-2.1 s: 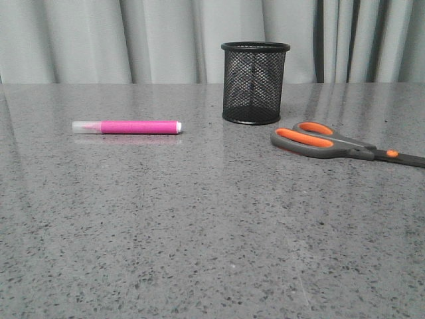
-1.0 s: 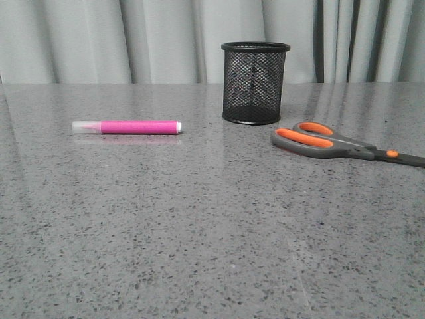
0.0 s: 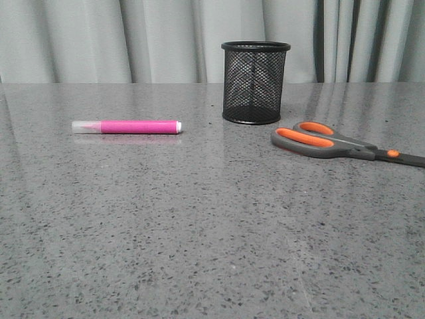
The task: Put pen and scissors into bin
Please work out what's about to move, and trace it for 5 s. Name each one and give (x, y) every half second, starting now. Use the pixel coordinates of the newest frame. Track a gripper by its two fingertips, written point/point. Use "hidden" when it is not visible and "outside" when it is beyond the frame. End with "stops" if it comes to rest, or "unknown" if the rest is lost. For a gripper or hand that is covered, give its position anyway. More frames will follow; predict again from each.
pink pen: (127, 127) (127, 127) (127, 127) (127, 127) (127, 127) (127, 127) (132, 96) (138, 57) hidden (279, 19) (275, 41)
robot's left gripper: outside outside outside outside/(11, 2) (108, 57)/(114, 64) (162, 123)/(161, 136) (162, 138)/(161, 144) (177, 58)/(179, 59) outside outside (309, 23)/(316, 22)

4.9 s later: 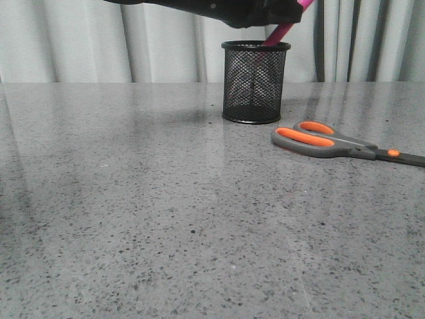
pink pen: (279, 34) (258, 70) stops
grey and orange scissors: (355, 148) (355, 148) (355, 148) (355, 148) (355, 148) (355, 148) (355, 148) (355, 148) (354, 128) (352, 81) (356, 0)
robot's left gripper: (309, 21)/(315, 20) (276, 15)/(296, 10) outside outside outside outside stops
robot's right gripper: outside outside outside outside (380, 81)/(401, 80) (362, 151)/(373, 135) (350, 163)/(362, 146) (357, 166)/(365, 154) (355, 170)/(362, 162) (355, 100)/(362, 94) outside

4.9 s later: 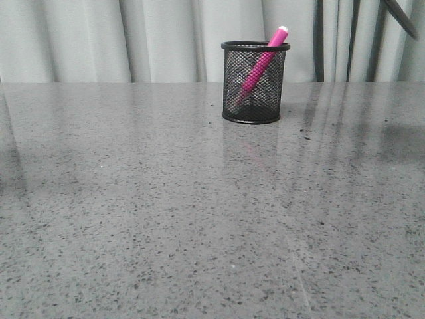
grey and orange scissors: (372, 0) (294, 0) (260, 0) (257, 15) (255, 30) (254, 42) (248, 49) (244, 53) stops
robot's right gripper: outside outside outside (250, 0)/(264, 1) (250, 33)/(264, 32) (248, 37)/(265, 36) outside outside outside stops

